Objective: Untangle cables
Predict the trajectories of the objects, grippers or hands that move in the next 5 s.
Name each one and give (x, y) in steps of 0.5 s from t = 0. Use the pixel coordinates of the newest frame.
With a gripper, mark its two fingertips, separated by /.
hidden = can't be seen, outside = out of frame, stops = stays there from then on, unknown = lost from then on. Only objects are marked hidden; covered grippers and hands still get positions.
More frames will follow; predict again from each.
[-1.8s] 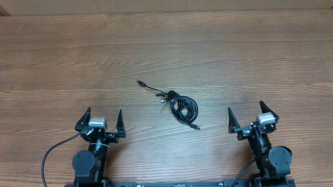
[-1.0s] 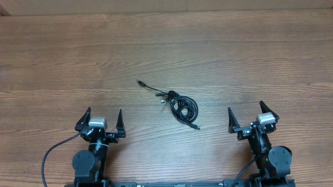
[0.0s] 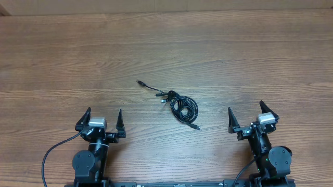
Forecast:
robot's left gripper: (92, 108)/(120, 110) (92, 108)/(120, 110) (92, 108)/(120, 110) (93, 109)/(120, 111) (90, 112)/(118, 113) (86, 114)/(116, 115) (93, 102)/(122, 105) (101, 94)/(129, 95) (129, 97)/(155, 103) (154, 99)/(179, 107) (157, 111)/(182, 110)

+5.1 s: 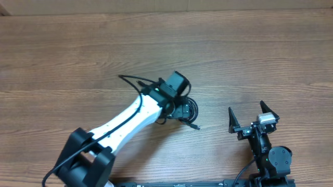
tangled black cable bundle: (180, 106) (180, 106) (180, 106) (180, 106) (180, 106) (180, 106) (181, 106) (182, 106) (185, 105) (190, 102) (198, 105)
robot's left gripper: (159, 114)/(184, 112) (162, 110)/(186, 104) (160, 108)/(184, 102) (160, 108)/(184, 102) (166, 108)/(181, 104) (171, 105)/(177, 103) (174, 101)/(175, 101) (174, 100)/(175, 100) (181, 94)/(181, 94) (185, 88)/(185, 88) (195, 95)/(195, 95)

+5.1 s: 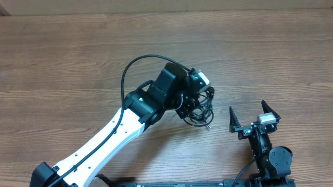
tangled black cable bundle: (200, 106) (209, 106) (211, 105) (212, 103) (213, 102) (215, 100) (218, 99) (221, 101) (225, 96) stops
robot's left gripper: (199, 97)/(199, 97) (208, 98)/(208, 98) (210, 96)/(210, 96) (211, 95)/(211, 95) (211, 95)/(211, 95) (212, 95)/(212, 95) (215, 89)/(215, 89) (218, 93)/(218, 93) (223, 88)/(223, 88) (222, 87)/(222, 87) (219, 82)/(219, 82)
robot's right gripper: (232, 107)/(260, 101) (232, 107)/(258, 103) (227, 110)/(249, 106) (233, 111)/(256, 105) (230, 104)/(253, 103) (222, 98)/(245, 97) (221, 100)/(236, 96) (224, 99)/(234, 97) (227, 99)/(233, 98) stops

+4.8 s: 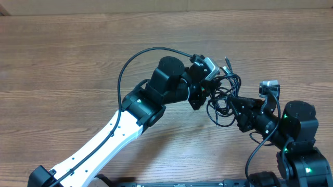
tangled black cable bundle: (223, 95) (223, 94) (223, 93) (222, 92) (221, 91) (221, 90) stops
robot's left gripper: (220, 83)/(220, 83) (219, 79)/(219, 79) (217, 77)/(217, 77) (215, 75)/(215, 75) (214, 73)/(214, 74) (212, 72)/(212, 72) (211, 71)/(211, 71) (210, 71)/(210, 71) stops

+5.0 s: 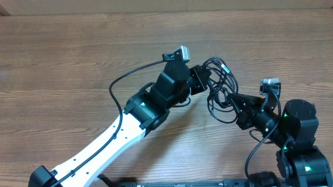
tangled black cable bundle: (222, 87) (221, 87) (220, 87) (220, 87) (215, 76) (202, 71) (206, 78) (214, 87) (222, 96) (222, 98) (222, 104)
robot's left gripper: (207, 70)/(207, 70) (206, 71)/(206, 71) (205, 71)/(205, 71) (205, 73)/(205, 72) (202, 70)/(202, 70) (190, 62)/(190, 62) (212, 79)/(212, 79) (217, 86)/(217, 86) (224, 92)/(224, 92) (224, 95)/(224, 95) (223, 98)/(223, 98)
robot's right gripper: (231, 96)/(231, 96) (231, 96)/(231, 96) (231, 96)/(231, 96) (232, 96)/(232, 96) (230, 97)/(234, 96) (222, 99)/(242, 96) (222, 99)/(242, 96) (223, 99)/(241, 96) (225, 100)/(239, 97) (225, 100)/(239, 97) (225, 103)/(239, 99)

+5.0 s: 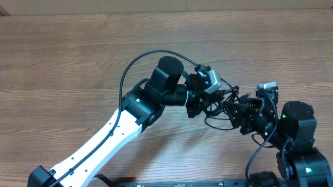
tangled black cable bundle: (222, 104) (222, 107) (221, 108) (221, 107) (221, 105) (221, 94) (221, 109) (222, 113) (223, 111) (223, 109) (220, 109)
robot's left gripper: (223, 98)/(223, 98) (226, 99)/(226, 100) (226, 92)/(226, 92) (222, 82)/(222, 82) (220, 80)/(220, 80) (219, 79)/(219, 79) (224, 98)/(224, 98) (226, 104)/(226, 104) (222, 88)/(228, 117) (213, 87)/(219, 102) (216, 92)/(218, 98)
robot's right gripper: (225, 103)/(239, 99) (231, 101)/(234, 100) (232, 100)/(232, 100) (232, 100)/(232, 100) (232, 100)/(232, 100) (223, 103)/(241, 99) (222, 104)/(242, 98) (231, 102)/(231, 102) (232, 100)/(232, 100) (232, 99)/(232, 99) (229, 99)/(229, 99)

